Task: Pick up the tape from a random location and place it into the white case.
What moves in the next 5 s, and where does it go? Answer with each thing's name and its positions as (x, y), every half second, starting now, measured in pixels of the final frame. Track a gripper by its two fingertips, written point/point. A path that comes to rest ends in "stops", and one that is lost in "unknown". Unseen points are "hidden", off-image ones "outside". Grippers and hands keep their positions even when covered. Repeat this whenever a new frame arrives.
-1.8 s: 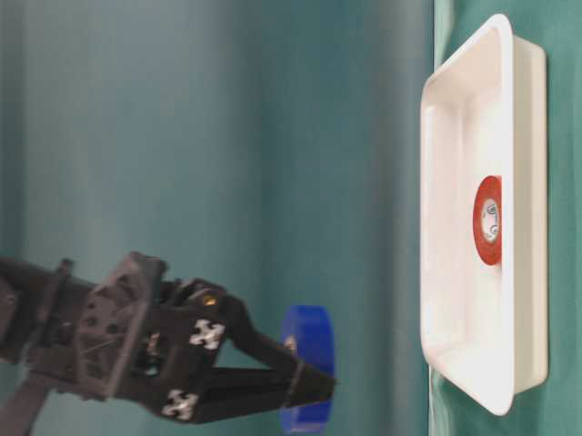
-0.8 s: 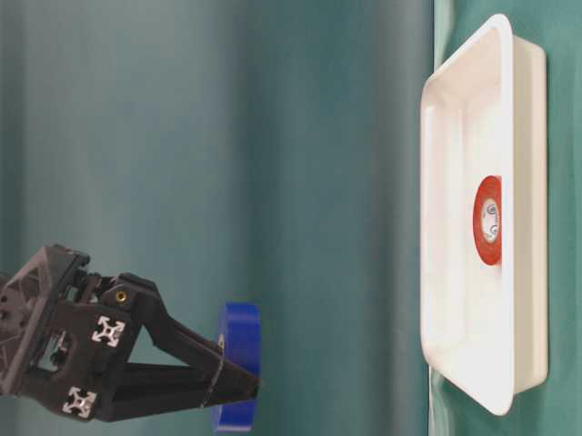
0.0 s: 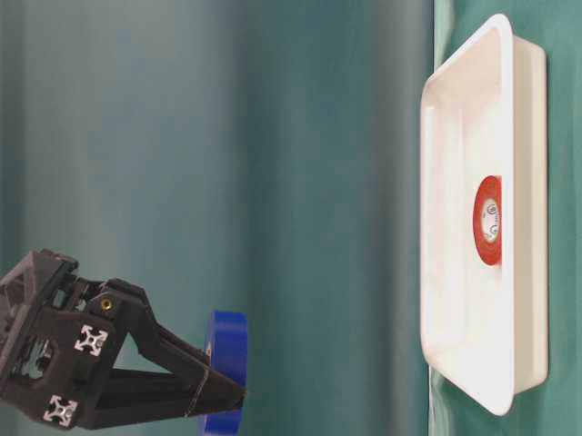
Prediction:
blue tape roll: (224, 374) (227, 358) (233, 315) (237, 286) (257, 280) (305, 279) (399, 283) (467, 285) (471, 290) (473, 288) (476, 286)
right gripper: (246, 398)/(240, 383) (247, 379)/(241, 366) (250, 335)/(245, 324) (252, 305)/(247, 295) (273, 299)/(268, 290) (324, 298)/(319, 289) (423, 303)/(416, 293) (495, 308)/(487, 297) (495, 315)/(485, 302) (475, 321)/(458, 300) (456, 327)/(430, 297)

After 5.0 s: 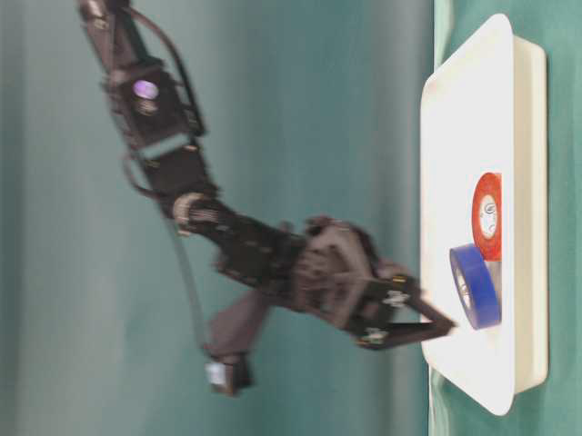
right gripper: (456, 327)/(430, 297) (377, 315)/(354, 285) (298, 304)/(278, 273) (244, 275)/(228, 246) (230, 197)/(219, 178) (231, 91)/(226, 86) (218, 80)/(216, 76) (200, 82)/(210, 59) outside outside outside

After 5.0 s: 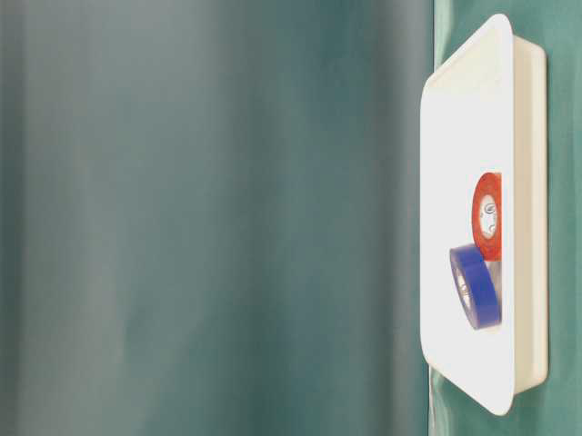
left gripper: outside outside outside outside outside (342, 374)/(333, 371) (351, 145)/(343, 151) (339, 55)/(331, 69) (374, 56)/(364, 69) (380, 71)/(365, 85) (351, 79)/(335, 99)

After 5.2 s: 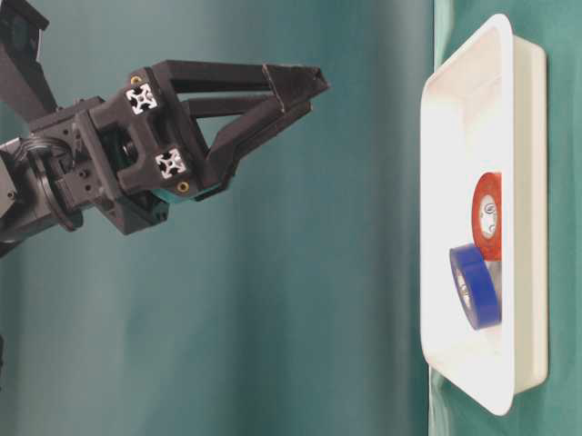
teal tape roll: hidden hidden hidden hidden hidden hidden hidden hidden hidden (492, 99) (297, 122)
left gripper: (327, 80)/(311, 104) (331, 78)/(315, 103) (351, 82)/(331, 105) (447, 84)/(419, 108) (544, 88)/(525, 112) (580, 99)/(578, 121) (580, 112)/(580, 128) (580, 117)/(580, 127) (580, 120)/(580, 128) (499, 105)/(505, 111) (308, 128)/(307, 136)

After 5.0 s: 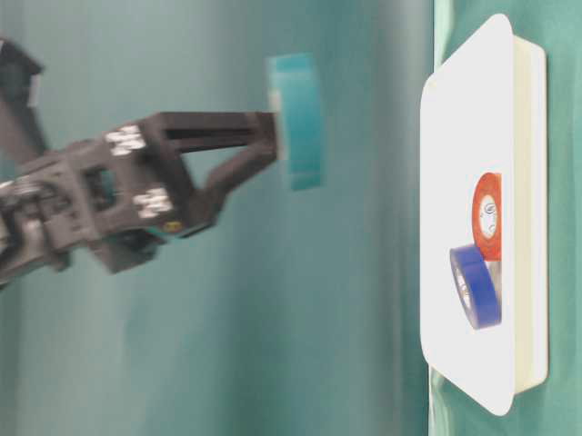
teal tape roll: (296, 122) (179, 148) (176, 148) (176, 148) (186, 160) (198, 196) (194, 194) (210, 174) (281, 156) (374, 166) (423, 171)
left gripper: (307, 128)/(306, 136) (189, 150)/(190, 159) (186, 150)/(187, 158) (187, 150)/(188, 158) (199, 162)/(199, 170) (209, 201)/(209, 208) (205, 199)/(205, 206) (221, 178)/(221, 186) (290, 161)/(289, 169) (384, 172)/(382, 180) (432, 177)/(429, 185)

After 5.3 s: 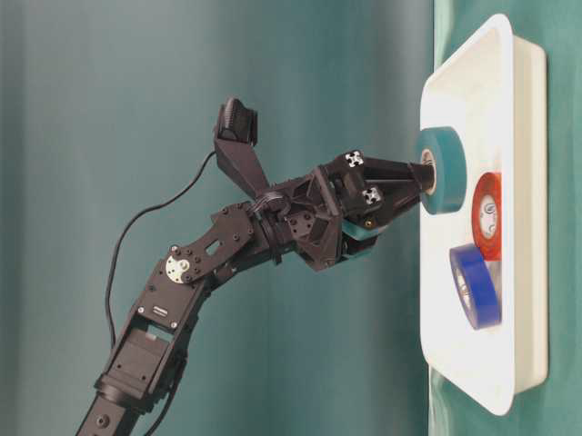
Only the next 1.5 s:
teal tape roll: (441, 170) (483, 148) stops
left gripper: (449, 176)/(447, 184) (446, 163)/(425, 190) (403, 158)/(384, 188) (355, 155)/(342, 184)

